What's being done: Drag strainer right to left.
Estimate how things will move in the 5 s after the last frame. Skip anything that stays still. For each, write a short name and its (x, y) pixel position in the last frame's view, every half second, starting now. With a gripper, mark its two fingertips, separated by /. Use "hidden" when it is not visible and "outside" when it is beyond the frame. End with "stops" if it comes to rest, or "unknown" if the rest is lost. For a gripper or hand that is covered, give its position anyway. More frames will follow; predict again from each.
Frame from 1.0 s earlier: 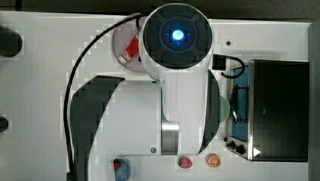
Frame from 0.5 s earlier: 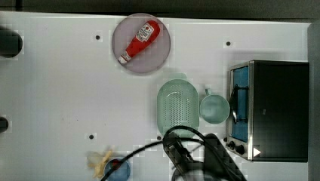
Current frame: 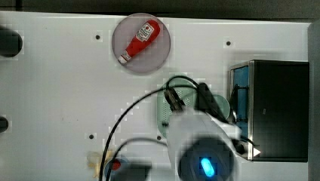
green oval strainer: (178, 108) (178, 108) (178, 108) (178, 108) (168, 106) (153, 107) (138, 110) (123, 112) (105, 107) (89, 106) (74, 108)
gripper: (190, 129)/(174, 100) (174, 129)/(165, 107) (169, 115)/(166, 94) (165, 118)/(163, 98) (150, 115)/(149, 95) (136, 121)/(136, 101) (121, 118)/(121, 98) (105, 120)/(105, 100) (89, 115)/(91, 95) (73, 110)/(75, 90) (63, 116)/(66, 96)

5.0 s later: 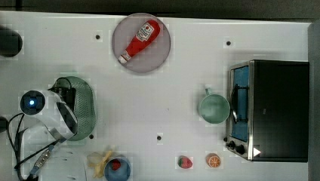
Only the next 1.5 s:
gripper: (63, 116)/(66, 96) (63, 122)/(63, 101) (72, 114)/(65, 90) (121, 102)/(107, 70)

